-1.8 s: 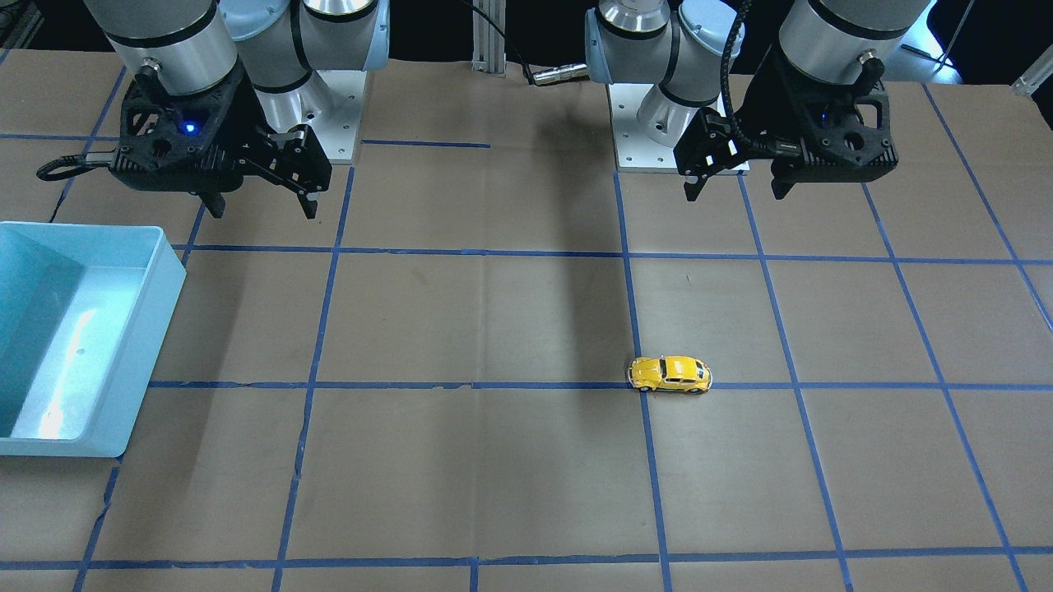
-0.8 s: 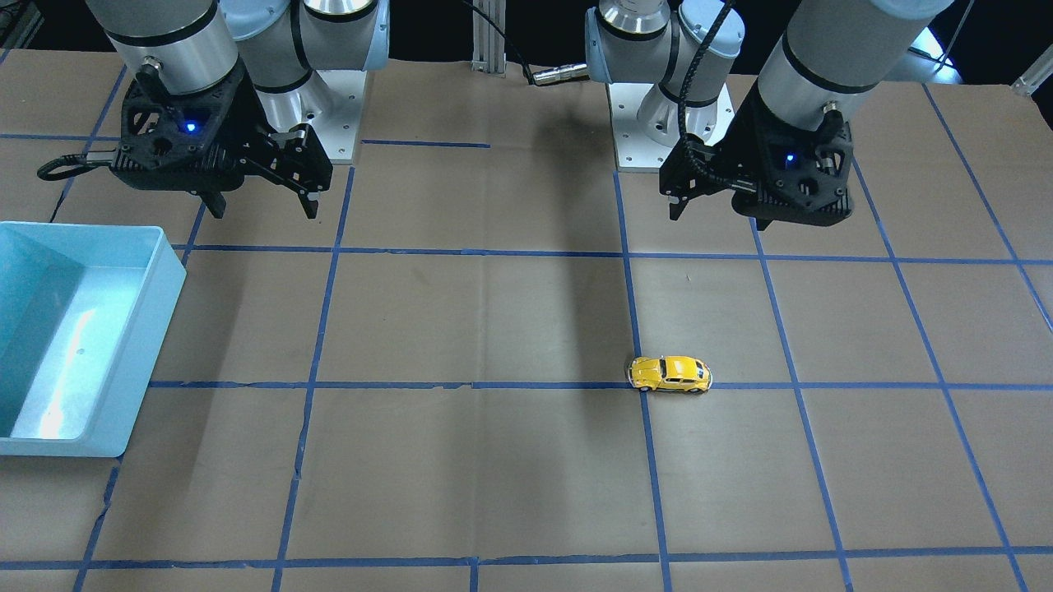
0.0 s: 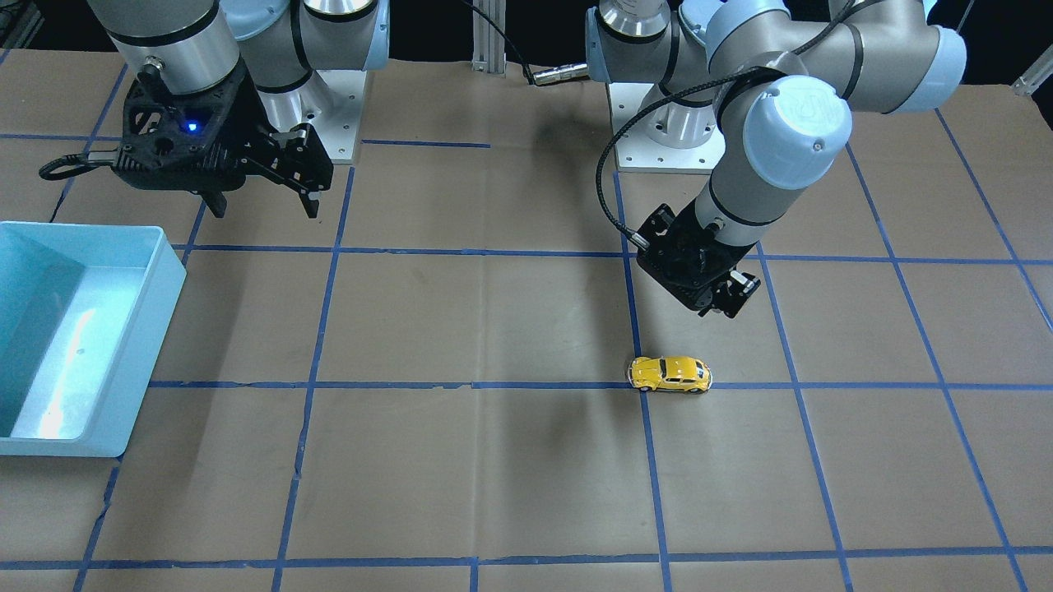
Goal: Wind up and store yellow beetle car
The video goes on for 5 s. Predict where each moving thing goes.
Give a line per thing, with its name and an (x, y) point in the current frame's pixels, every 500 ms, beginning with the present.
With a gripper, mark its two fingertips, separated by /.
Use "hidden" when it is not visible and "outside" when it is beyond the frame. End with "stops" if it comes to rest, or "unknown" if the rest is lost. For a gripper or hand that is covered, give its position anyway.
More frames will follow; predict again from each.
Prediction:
yellow beetle toy car: (670, 375) (670, 375) (670, 375) (670, 375) (670, 375) (669, 374) (663, 370) (649, 367) (634, 363) stops
robot's left gripper: (700, 309)/(649, 265) (683, 355)/(659, 302) (677, 386)/(670, 331) (674, 392)/(670, 340) (676, 388)/(671, 344) (672, 381)/(668, 347) (667, 375)/(665, 353) (639, 367)/(636, 345) (627, 366)/(626, 343) (632, 368)/(631, 346) (644, 369)/(642, 347)

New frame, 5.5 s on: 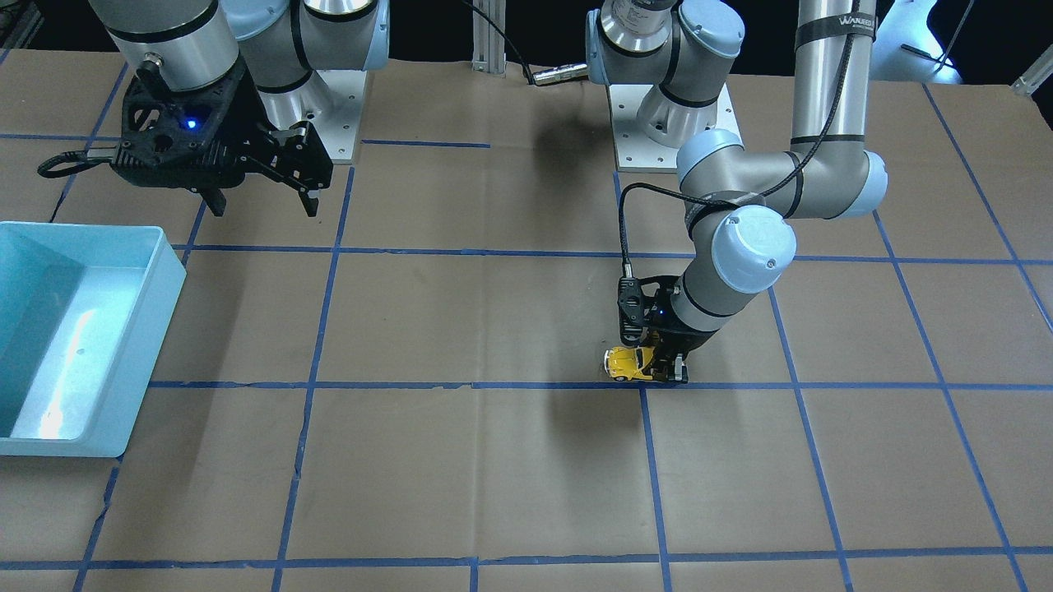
yellow beetle toy car: (643, 365) (654, 367) (664, 369) (674, 372) (682, 370) (694, 371) (707, 372) (719, 373) (731, 372) (743, 371) (751, 370)
robot's left gripper: (649, 371)/(647, 348) (650, 372)/(647, 350) (659, 374)/(656, 352) (677, 376)/(674, 354) (684, 376)/(681, 354) (700, 378)/(697, 356) (713, 379)/(708, 357) (725, 379)/(720, 358) (740, 378)/(734, 357) (749, 377)/(744, 355) (760, 376)/(754, 354)

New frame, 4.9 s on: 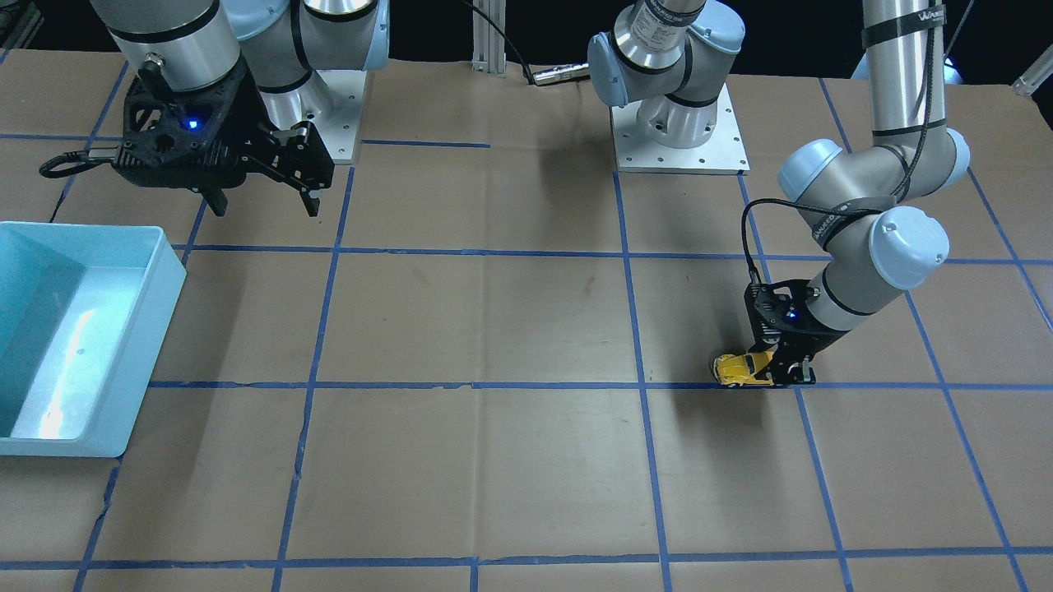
yellow beetle toy car: (754, 370) (734, 370) (715, 370) (564, 377) (382, 386) (253, 392) (227, 394) (201, 396) (191, 396) stops
robot's left gripper: (757, 376)/(752, 354) (768, 375)/(762, 353) (776, 385)/(763, 341) (785, 385)/(766, 333) (775, 374)/(738, 321) (759, 334)/(701, 287) (797, 256)/(717, 223) (827, 194)/(738, 182) (790, 174)/(707, 173) (798, 165)/(714, 167) (796, 166)/(712, 169)
robot's right gripper: (312, 210)/(229, 210) (317, 214)/(235, 215) (318, 223)/(238, 224) (316, 225)/(235, 225) (314, 230)/(232, 231) (315, 231)/(234, 232) (309, 233)/(226, 234) (250, 243)/(163, 260) (174, 257)/(99, 304) (156, 341)/(114, 406) (190, 368)/(170, 426)

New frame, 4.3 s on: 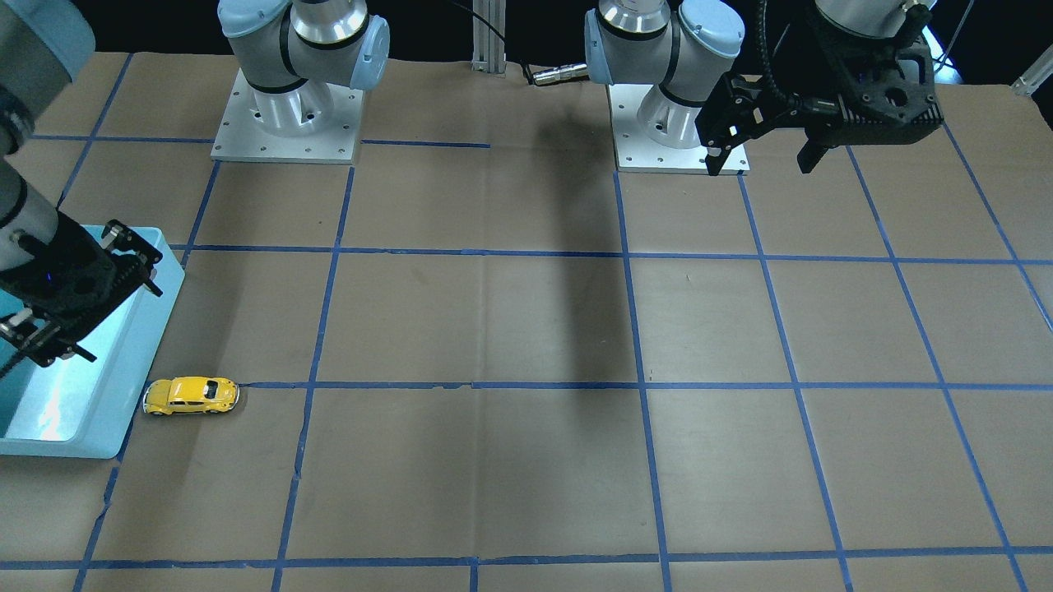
yellow beetle toy car: (191, 396) (191, 396) (191, 396) (190, 399) (186, 405) (153, 401) (70, 371) (28, 340) (45, 317) (64, 313) (72, 316)
robot's left gripper: (797, 168)/(714, 170) (797, 165)/(713, 167) (794, 176)/(711, 179) (790, 194)/(707, 195) (783, 221)/(701, 218) (789, 194)/(707, 191) stops
robot's right gripper: (157, 299)/(98, 358) (173, 363)/(146, 424) (201, 368)/(185, 424) (210, 378)/(199, 421) (201, 394)/(191, 424) (163, 396)/(141, 428) (80, 370)/(40, 394) (52, 336)/(14, 343) (74, 312)/(42, 309) (78, 326)/(47, 323) (75, 332)/(6, 332)

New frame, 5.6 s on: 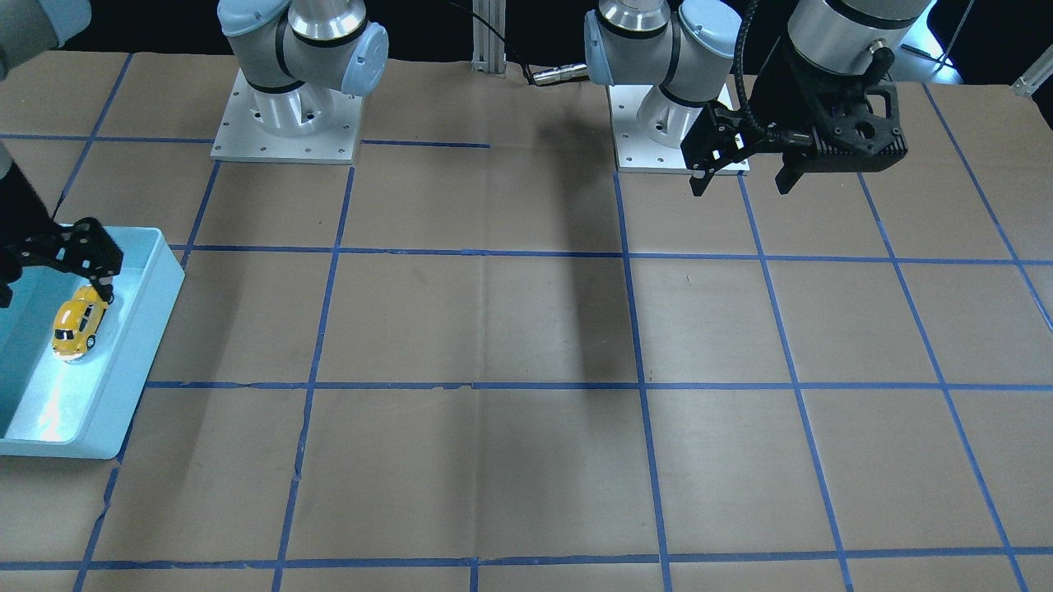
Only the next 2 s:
robot's right gripper: (107, 299)/(16, 305) (234, 228)/(137, 235) (289, 217)/(194, 220) (301, 218)/(208, 220) (301, 216)/(208, 217)

